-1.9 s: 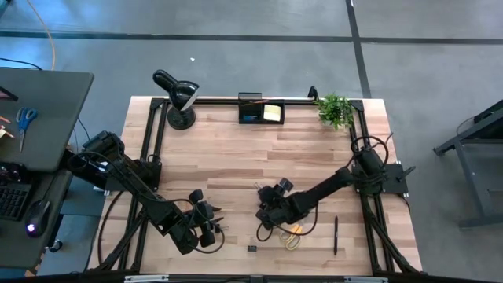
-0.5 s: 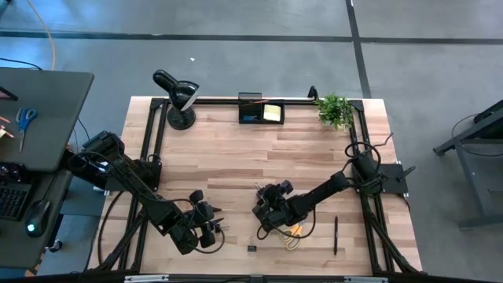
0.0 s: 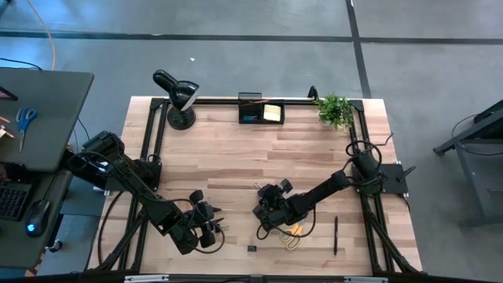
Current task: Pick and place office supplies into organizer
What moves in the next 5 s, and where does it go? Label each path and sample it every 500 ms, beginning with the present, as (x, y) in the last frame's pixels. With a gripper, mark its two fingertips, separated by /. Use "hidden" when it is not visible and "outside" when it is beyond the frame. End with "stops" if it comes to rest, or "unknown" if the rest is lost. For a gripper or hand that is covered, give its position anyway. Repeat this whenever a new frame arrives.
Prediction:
black binder clip: (260, 189) (263, 178) (258, 151) (253, 125) (250, 109) (250, 113) stops
robot's left gripper: (221, 211)/(223, 218) (221, 211)/(223, 218) (221, 211)/(223, 218) (221, 211)/(223, 218) (222, 210)/(223, 218) (222, 210)/(223, 218) (222, 211)/(223, 218) (220, 217)/(221, 224) (217, 220)/(218, 235) stops
robot's right gripper: (261, 193)/(265, 189) (259, 180)/(264, 174) (247, 134)/(251, 128) (250, 117)/(254, 111) (251, 112)/(254, 107) (251, 113)/(256, 104) (250, 127)/(255, 118) (249, 172)/(250, 160) (260, 193)/(259, 181) (266, 201)/(266, 189) (267, 201)/(267, 190)

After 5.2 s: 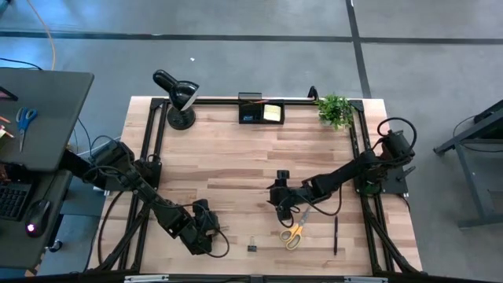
black binder clip: (220, 229) (220, 229) (221, 227) (228, 221) (234, 215) (241, 200) (249, 154) (250, 119) (251, 112) (251, 112) (252, 116)
robot's left gripper: (215, 221)/(216, 234) (215, 220)/(217, 233) (216, 220)/(217, 232) (218, 224)/(218, 231) (225, 219)/(226, 227) (240, 198)/(241, 205) (245, 146)/(246, 153) (243, 116)/(245, 122) (244, 108)/(246, 114) (243, 106)/(245, 113) (242, 107)/(246, 118)
robot's right gripper: (267, 201)/(267, 190) (267, 201)/(267, 190) (268, 201)/(268, 190) (268, 201)/(268, 190) (269, 200)/(270, 189) (284, 193)/(287, 181) (287, 187)/(292, 175) (289, 184)/(294, 174) (289, 190)/(295, 179) stops

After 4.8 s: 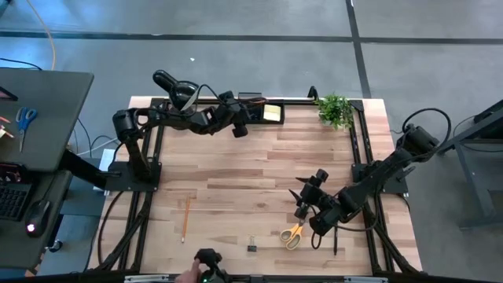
robot's left gripper: (242, 103)/(245, 114) (242, 124)/(245, 135) (239, 167)/(240, 175) (236, 205)/(236, 212) (216, 218)/(216, 222) (192, 214)/(193, 217) (177, 216)/(181, 221) (174, 220)/(182, 225) (179, 217)/(187, 222) (179, 217)/(186, 222) (179, 217)/(182, 219)
robot's right gripper: (289, 189)/(295, 179) (289, 190)/(295, 179) (289, 191)/(294, 180) (288, 192)/(293, 181) (283, 194)/(289, 182) (271, 196)/(275, 185) (267, 196)/(269, 184) (270, 194)/(271, 182) stops

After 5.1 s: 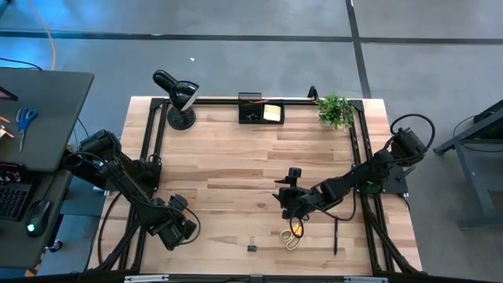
orange pencil: (186, 220) (193, 216) (214, 207) (229, 202) (230, 208) (232, 214) (233, 215) (233, 215) (233, 216) (233, 210) (244, 191)
robot's left gripper: (180, 218)/(181, 219) (188, 213)/(188, 214) (220, 202)/(220, 202) (229, 201)/(229, 201) (230, 201)/(230, 201) (227, 201)/(227, 201) (223, 207)/(223, 207) (217, 215)/(217, 215) stops
robot's right gripper: (273, 194)/(274, 182) (272, 195)/(273, 184) (269, 202)/(269, 190) (258, 206)/(256, 194) (247, 209)/(244, 198) (246, 217)/(244, 206) (250, 215)/(248, 207) (244, 218)/(243, 213) (246, 216)/(245, 213) (244, 211)/(244, 211) (249, 193)/(249, 193)

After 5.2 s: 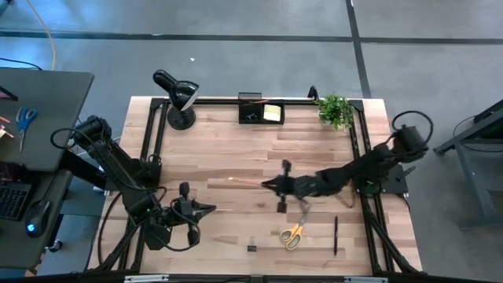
orange pencil: (251, 182) (263, 182) (274, 182) (285, 182) (284, 182) (283, 182) (276, 182) stops
robot's left gripper: (217, 207)/(217, 208) (238, 197)/(238, 198) (262, 188)/(262, 192) (268, 170)/(269, 186) (279, 173)/(281, 184) (280, 178)/(280, 179) (280, 179)/(280, 179) (280, 180)/(280, 181) stops
robot's right gripper: (261, 185)/(261, 185) (286, 177)/(286, 177) (289, 187)/(289, 186) (288, 184)/(288, 184) (287, 184)/(287, 184) (286, 185)/(286, 184) (282, 186)/(282, 185) (269, 193)/(269, 192) (269, 196)/(268, 188) (268, 191)/(268, 186) (267, 184)/(267, 183)

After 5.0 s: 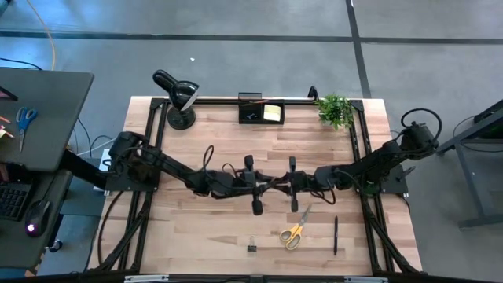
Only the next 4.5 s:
orange pencil: (272, 182) (262, 144) (251, 105) (248, 83) (247, 89) (246, 94) stops
robot's left gripper: (279, 181)/(280, 183) (256, 166)/(258, 177) (247, 193)/(247, 201) (236, 194)/(236, 198) (236, 193)/(236, 197) (237, 195)/(237, 199) stops
robot's right gripper: (267, 184)/(267, 183) (267, 155)/(267, 154) (249, 103)/(249, 102) (245, 85)/(245, 84) (250, 92)/(251, 91) (250, 97)/(253, 92) (249, 99)/(251, 93) (268, 127)/(269, 122) (284, 185)/(284, 179) (290, 216)/(288, 209)

